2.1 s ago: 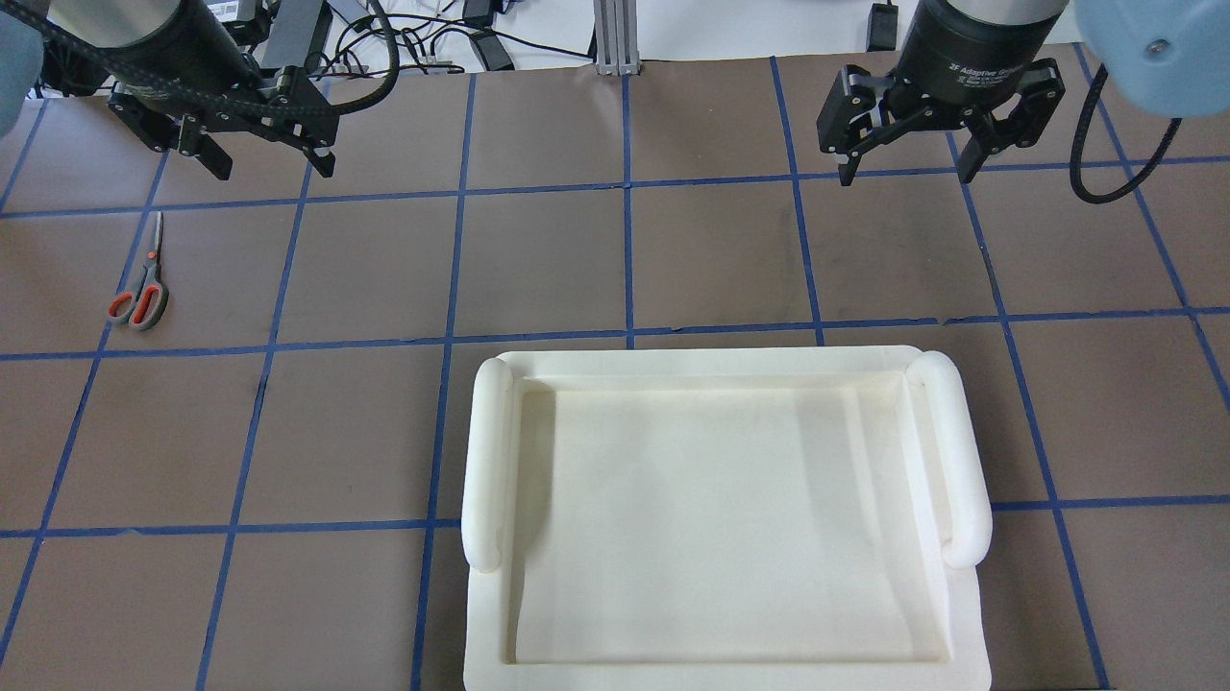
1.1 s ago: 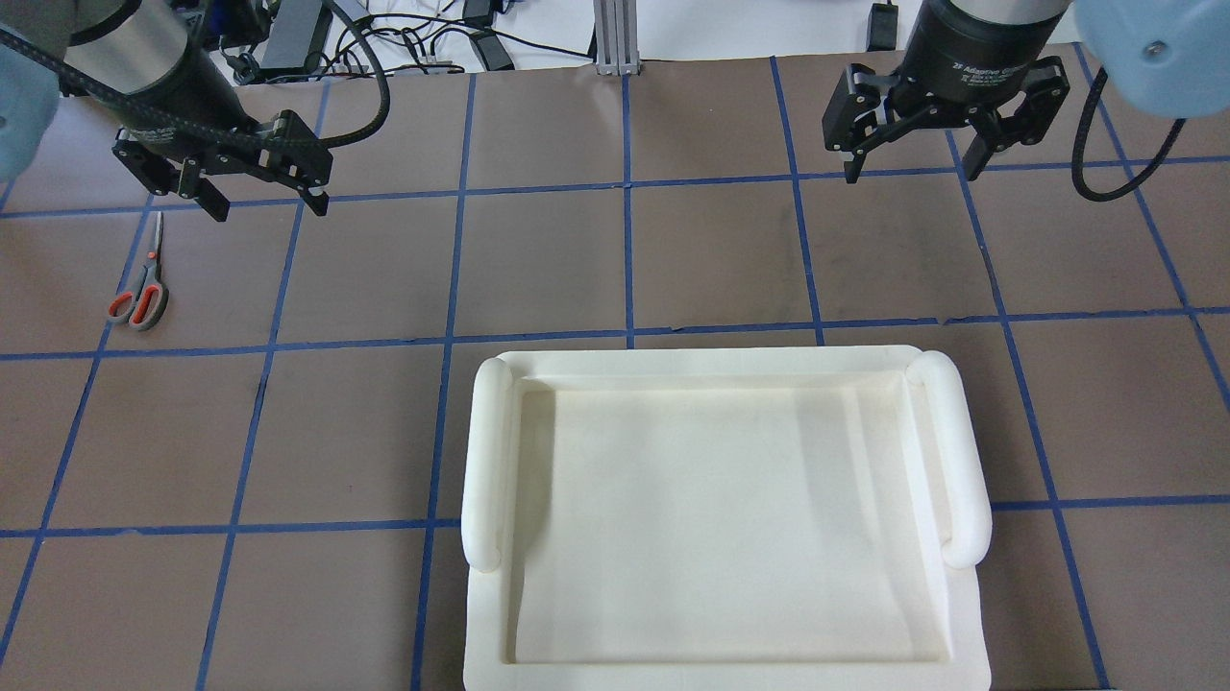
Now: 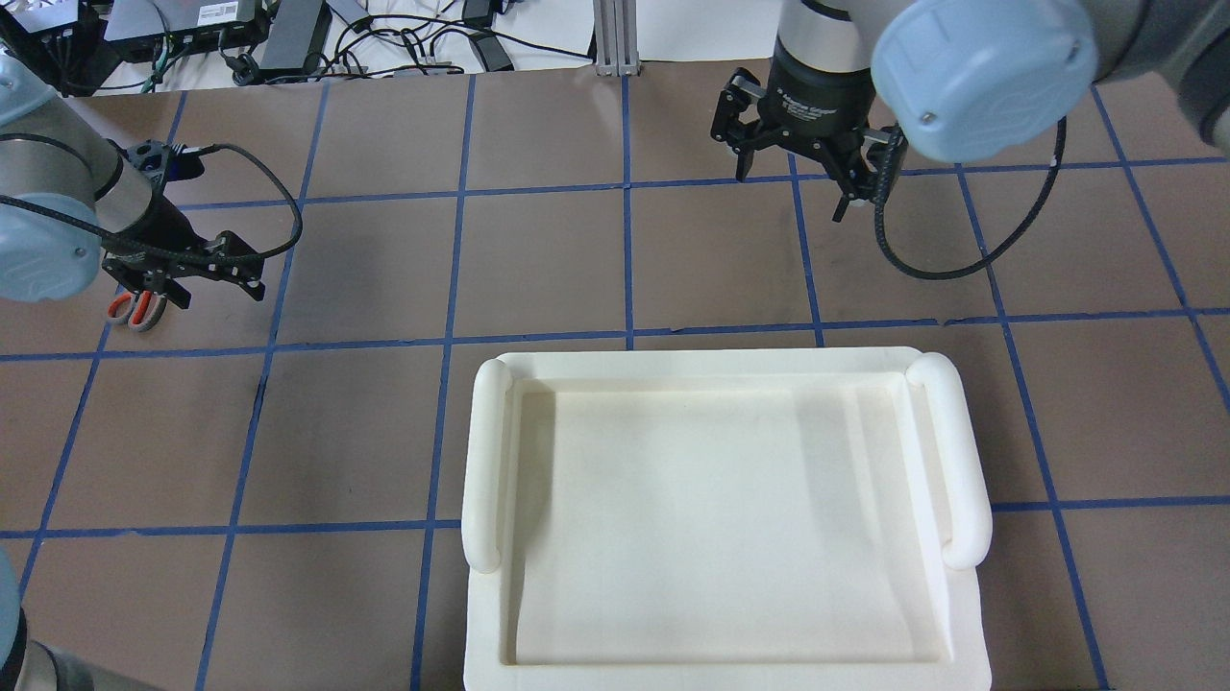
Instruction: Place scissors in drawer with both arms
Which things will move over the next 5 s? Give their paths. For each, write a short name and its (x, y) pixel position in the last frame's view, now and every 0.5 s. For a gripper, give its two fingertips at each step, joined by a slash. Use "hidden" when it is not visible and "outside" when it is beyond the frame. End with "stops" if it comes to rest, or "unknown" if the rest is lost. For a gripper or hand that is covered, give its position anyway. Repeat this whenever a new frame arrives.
orange and grey scissors: (144, 286) (144, 286) (144, 286) (144, 286) (144, 286) (144, 286) (145, 286) (148, 286) (148, 286) (140, 277) (140, 256)
robot's left gripper: (179, 306)/(245, 299) (115, 285)/(183, 279) (106, 265)/(172, 261) (113, 266)/(176, 264) (122, 265)/(181, 262) (127, 271)/(182, 266) (132, 274)/(182, 270) (144, 276)/(173, 273) (149, 278)/(171, 276) (141, 266)/(161, 265) (138, 248)/(158, 247)
robot's right gripper: (723, 188)/(803, 231) (672, 234)/(727, 287) (649, 273)/(684, 330) (660, 307)/(688, 362) (667, 325)/(694, 378) (669, 337)/(696, 388) (669, 342)/(696, 392) (669, 346)/(695, 395) (669, 346)/(696, 394) (664, 325)/(694, 374) (660, 309)/(693, 358)

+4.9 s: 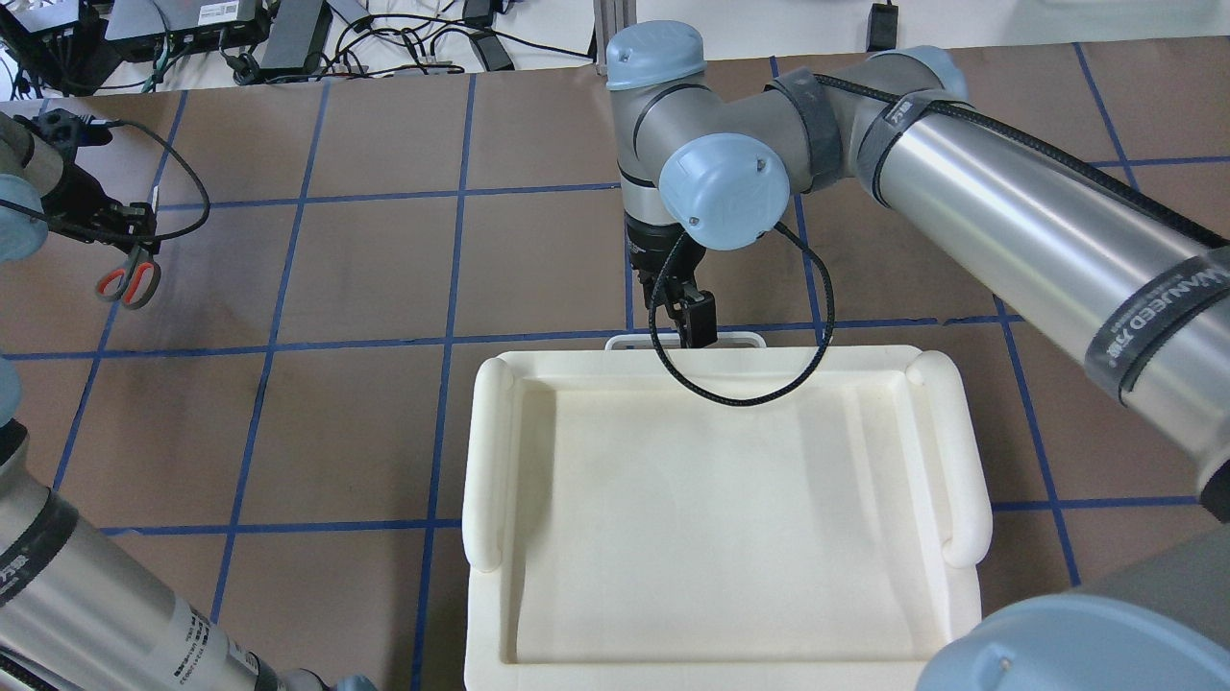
orange and grey scissors: (136, 261) (173, 218) (234, 188) (301, 181) (339, 182) (353, 183) (411, 189) (435, 194) (451, 199) (468, 203) (511, 214)
wooden drawer with white handle: (688, 417) (687, 401) (685, 386) (683, 368) (682, 353) (682, 347) (680, 334) (679, 325) (682, 319) stops
robot's left gripper: (138, 251)/(158, 250) (161, 214)/(182, 216) (242, 169)/(260, 178) (319, 167)/(331, 182) (354, 173)/(360, 192) (402, 178)/(403, 199) (446, 184)/(445, 207) (464, 189)/(463, 213) (474, 192)/(473, 216) (496, 197)/(494, 221) (551, 217)/(550, 241)
robot's right gripper: (660, 311)/(694, 359) (659, 291)/(695, 339) (653, 275)/(689, 323) (650, 255)/(686, 303) (648, 242)/(686, 289) (648, 228)/(686, 274) (645, 220)/(685, 264) (642, 212)/(682, 256) (650, 206)/(691, 249) (659, 202)/(701, 244) (657, 178)/(705, 223)

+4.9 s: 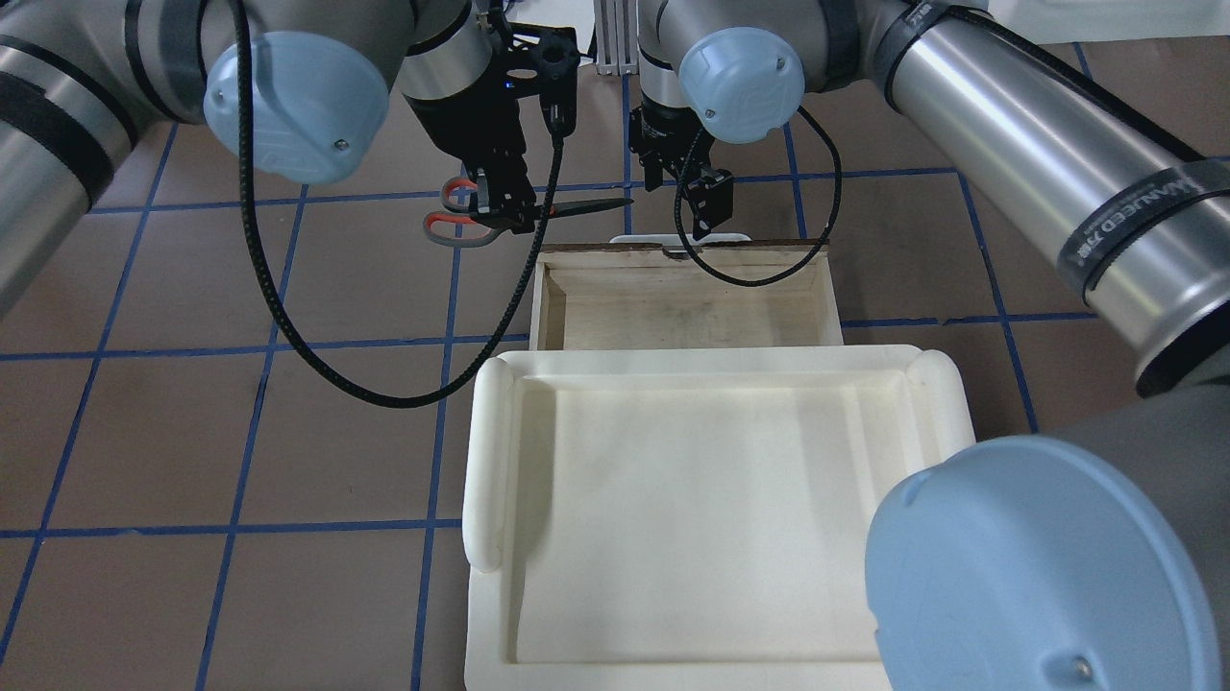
orange and grey scissors: (505, 211) (554, 237) (618, 271) (657, 310) (667, 325) (675, 332) (679, 340) stops
robot's left gripper: (546, 215)/(545, 239) (575, 233)/(573, 257) (633, 256)/(633, 280) (669, 306)/(670, 329) (689, 324)/(691, 348) (691, 333)/(693, 357) (689, 308)/(694, 371) (682, 283)/(689, 349) (571, 192)/(602, 254) (414, 116)/(497, 151) (278, 126)/(386, 123)
robot's right gripper: (657, 182)/(704, 227) (703, 135)/(779, 160) (782, 108)/(875, 99) (801, 120)/(898, 103) (809, 123)/(905, 110) (813, 134)/(910, 122) (818, 135)/(918, 123) (823, 146)/(924, 134) (829, 159)/(930, 147) stops

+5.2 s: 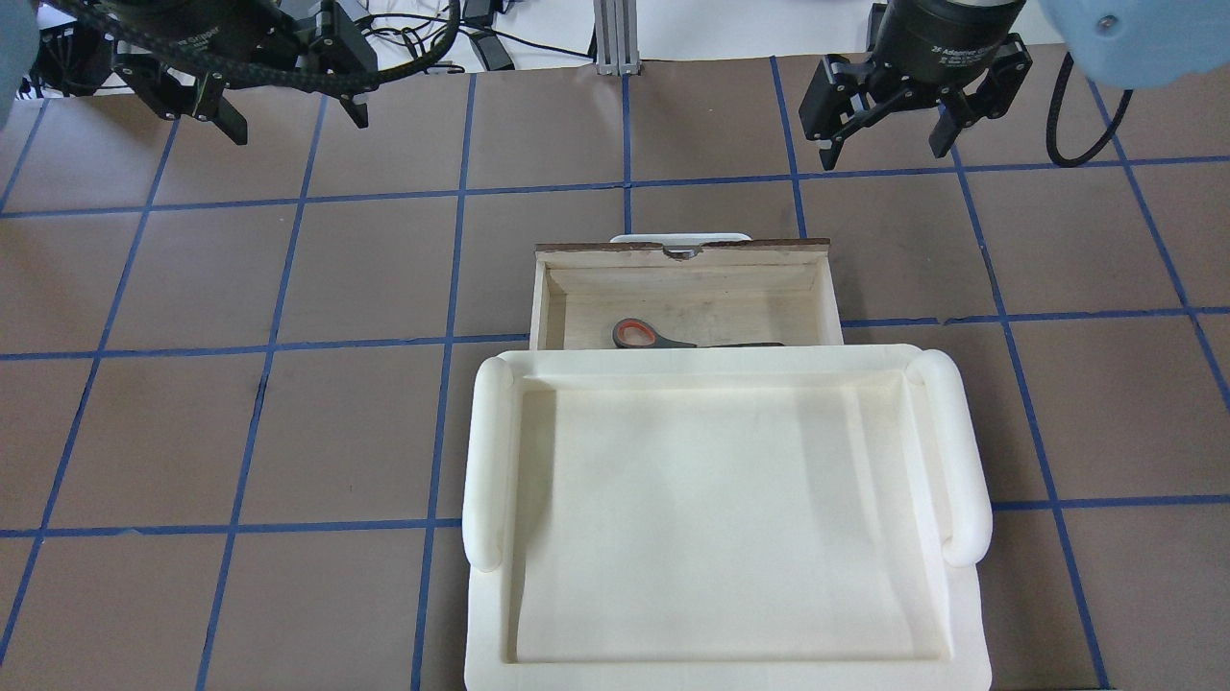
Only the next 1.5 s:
robot's left gripper: (252, 135)/(362, 120) (265, 175)/(372, 154) (269, 197)/(376, 184) (274, 198)/(380, 188)

